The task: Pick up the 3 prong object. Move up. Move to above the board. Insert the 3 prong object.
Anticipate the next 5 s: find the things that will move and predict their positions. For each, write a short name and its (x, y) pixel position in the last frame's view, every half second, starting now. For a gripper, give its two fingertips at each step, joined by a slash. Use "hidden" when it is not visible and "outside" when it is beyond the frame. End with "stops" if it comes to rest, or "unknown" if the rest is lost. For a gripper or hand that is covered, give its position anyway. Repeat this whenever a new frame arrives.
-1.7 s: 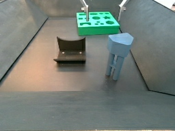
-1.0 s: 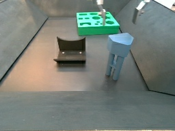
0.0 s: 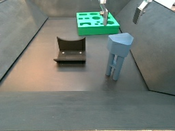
blue three-prong object: (118, 52) (118, 52) (118, 52) (118, 52) (118, 53) (117, 52) (118, 44) (119, 33) (117, 20) (115, 8) (111, 1)
gripper: (106, 24)/(133, 23) (105, 27)/(131, 26) (106, 35)/(131, 33) (105, 46)/(129, 43) (111, 48)/(122, 47) (110, 47)/(121, 46) (111, 46)/(122, 44) (113, 28)/(125, 28) (111, 5)/(126, 7) outside outside

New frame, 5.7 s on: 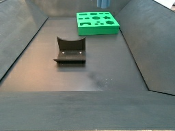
blue three-prong object: (104, 1) (102, 0) (100, 0) (99, 0) (100, 0) (101, 0) (100, 2) (100, 4) (100, 5) (101, 6) (101, 7)
gripper: outside outside outside outside outside outside outside outside outside outside outside/(105, 0)

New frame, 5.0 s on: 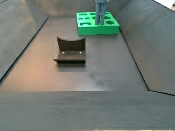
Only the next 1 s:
blue three-prong object: (101, 7) (100, 10) (99, 14)
gripper: outside/(105, 0) (101, 1)/(105, 3) (99, 8)/(103, 9)

